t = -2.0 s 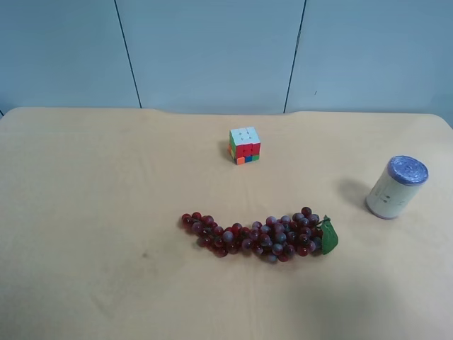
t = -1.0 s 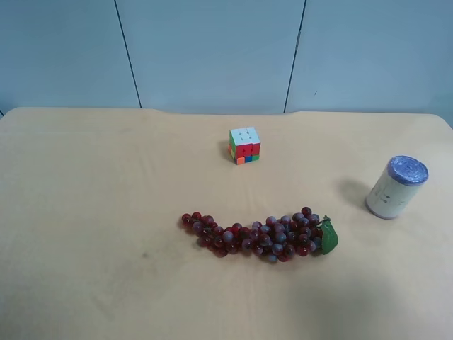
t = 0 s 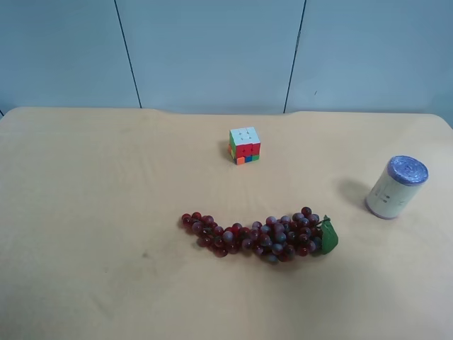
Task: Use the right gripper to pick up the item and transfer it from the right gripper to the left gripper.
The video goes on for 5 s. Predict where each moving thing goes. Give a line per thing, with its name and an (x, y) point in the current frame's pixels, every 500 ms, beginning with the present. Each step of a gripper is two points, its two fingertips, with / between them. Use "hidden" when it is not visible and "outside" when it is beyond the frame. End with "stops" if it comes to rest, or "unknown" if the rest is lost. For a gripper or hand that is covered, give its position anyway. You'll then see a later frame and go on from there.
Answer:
white cylindrical roll with purple ends: (396, 187) (396, 187) (396, 187) (396, 187) (396, 187) (396, 187) (396, 187) (397, 188) (398, 190) (400, 192) (401, 164)
right gripper: outside (435, 140)/(452, 145) (372, 175)/(436, 180) (382, 173)/(443, 179) (392, 171)/(450, 178) (388, 173)/(449, 179) (376, 177)/(437, 183) (374, 181)/(430, 185) (379, 184)/(428, 187) (383, 187)/(425, 189) (386, 156)/(428, 160)

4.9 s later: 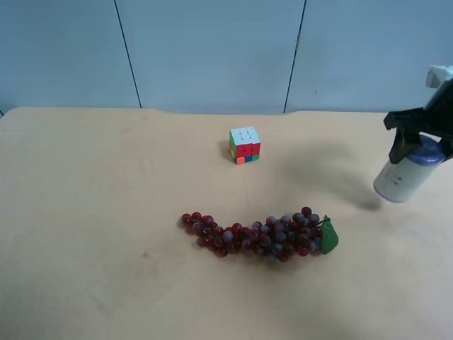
white cylindrical roll with purple ends: (409, 169) (375, 150) (314, 130) (284, 131) (248, 140) (231, 150) (227, 156) (221, 159) (214, 162) (207, 164) (199, 163)
left gripper: outside outside outside outside outside outside outside outside outside (112, 141)/(84, 165) (129, 135)/(113, 164)
right gripper: (393, 162)/(435, 166) (364, 137)/(405, 143) (314, 106)/(345, 124) (285, 107)/(316, 124) (250, 115)/(278, 136) (234, 126)/(258, 149) (230, 132)/(254, 154) (223, 135)/(247, 156) (216, 138)/(241, 159) (209, 140)/(234, 160) (202, 138)/(227, 160)

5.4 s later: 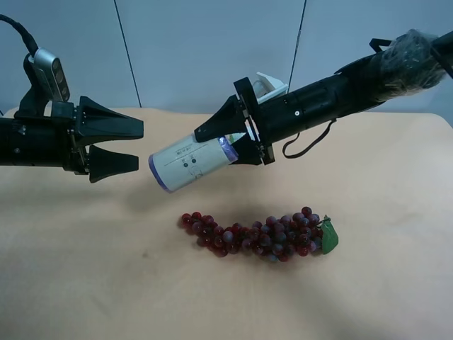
white cylindrical roll with purple ends: (193, 161) (189, 148) (184, 143) (180, 143) (179, 144) (180, 143) (181, 141) (184, 141) (187, 141) (187, 142) (188, 145)
left gripper: (143, 129)/(138, 163) (146, 134)/(142, 170) (149, 133)/(146, 171) (166, 126)/(162, 165) (177, 127)/(172, 164) (177, 133)/(172, 165) (176, 133)/(173, 164) (177, 131)/(174, 162) (177, 131)/(174, 161) (177, 132)/(174, 162) (177, 137)/(173, 166)
right gripper: (196, 136)/(222, 159) (193, 123)/(218, 148) (189, 118)/(213, 144) (185, 117)/(210, 145) (183, 118)/(209, 145) (183, 115)/(209, 143) (183, 112)/(210, 141) (185, 122)/(210, 151) (207, 135)/(225, 153) (247, 146)/(249, 145) (299, 123)/(294, 112)

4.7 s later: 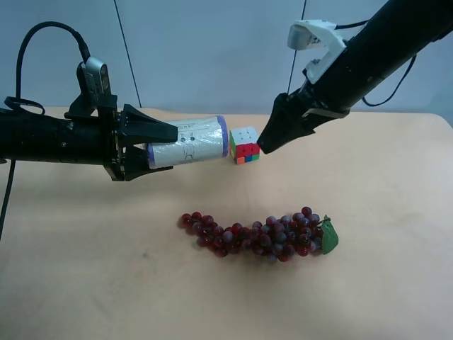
white cylindrical roll with purple ends: (188, 142) (188, 147) (188, 148) (188, 149) (188, 150) (188, 150) (188, 150) (188, 151) (183, 142) (152, 138) (126, 151)
left gripper: (177, 133)/(173, 163) (177, 139)/(173, 167) (177, 140)/(172, 168) (177, 141)/(172, 169) (177, 143)/(172, 170) (177, 143)/(172, 170) (177, 143)/(172, 170) (177, 144)/(172, 171) (174, 135)/(166, 159) (151, 133)/(132, 147) (132, 149)/(107, 153)
right gripper: (264, 151)/(260, 142) (333, 105)/(329, 94) (416, 82)/(412, 67) outside outside outside outside outside outside outside outside

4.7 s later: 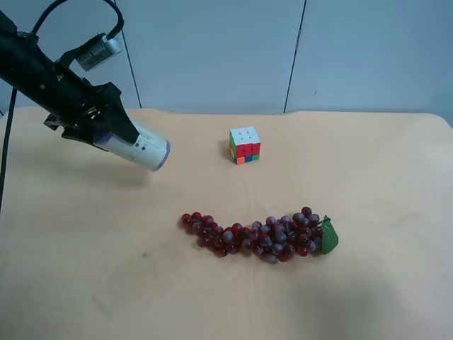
white cylindrical roll with purple ends: (132, 143) (121, 158) (110, 165) (105, 169) (109, 174) (113, 171) stops
left gripper: (136, 139)/(112, 147) (129, 157)/(103, 158) (120, 168)/(92, 163) (115, 174)/(86, 166) (118, 179)/(86, 169) (123, 176)/(83, 164) (118, 160)/(75, 149) (104, 132)/(58, 120) (66, 109)/(4, 91) outside outside

